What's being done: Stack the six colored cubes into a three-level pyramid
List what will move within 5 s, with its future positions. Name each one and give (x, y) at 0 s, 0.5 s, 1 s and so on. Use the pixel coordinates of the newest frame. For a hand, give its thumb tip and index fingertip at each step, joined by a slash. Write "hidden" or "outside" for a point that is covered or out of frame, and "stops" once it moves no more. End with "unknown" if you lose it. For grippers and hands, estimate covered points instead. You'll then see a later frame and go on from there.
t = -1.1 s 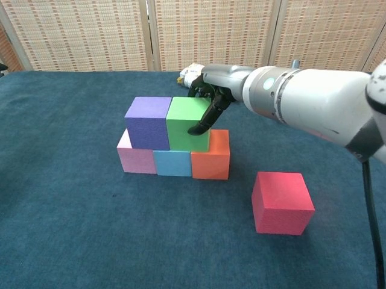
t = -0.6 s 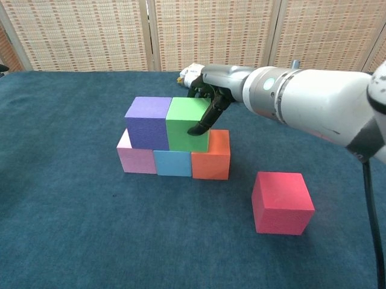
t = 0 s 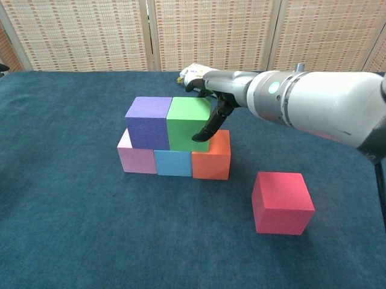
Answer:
red foam cube: (282, 203) (282, 203) (282, 203) (282, 203) (282, 199) (273, 157) (215, 76) (170, 70) (161, 80) (165, 84) (163, 85)
right robot hand: (194, 138)/(187, 90) (221, 131)/(208, 79) (307, 136)/(280, 71) (343, 213)/(303, 142) (308, 219)/(284, 167) (291, 174)/(276, 128) (233, 87)/(224, 45) (182, 75)/(181, 42) (171, 85)/(172, 53) (174, 89)/(175, 57) (173, 90)/(173, 58)
left robot hand: (8, 69)/(2, 75) (6, 63)/(2, 75) (14, 61)/(2, 75) (9, 65)/(2, 75) (4, 66)/(2, 75) (3, 66)/(2, 75) (4, 69)/(2, 75) (5, 71)/(2, 75) outside (3, 75)/(0, 74) (3, 75)/(0, 72)

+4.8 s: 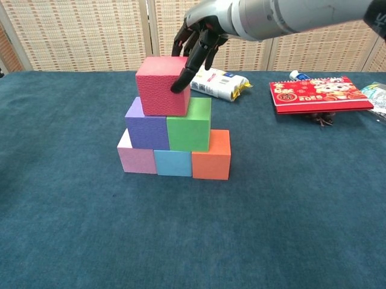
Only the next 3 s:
right robot hand: (173, 90)/(174, 58) (173, 90)/(173, 57) (173, 91)/(174, 59) (176, 95)/(175, 61) (178, 101)/(171, 57) (191, 82)/(182, 31) (334, 52)/(341, 0)

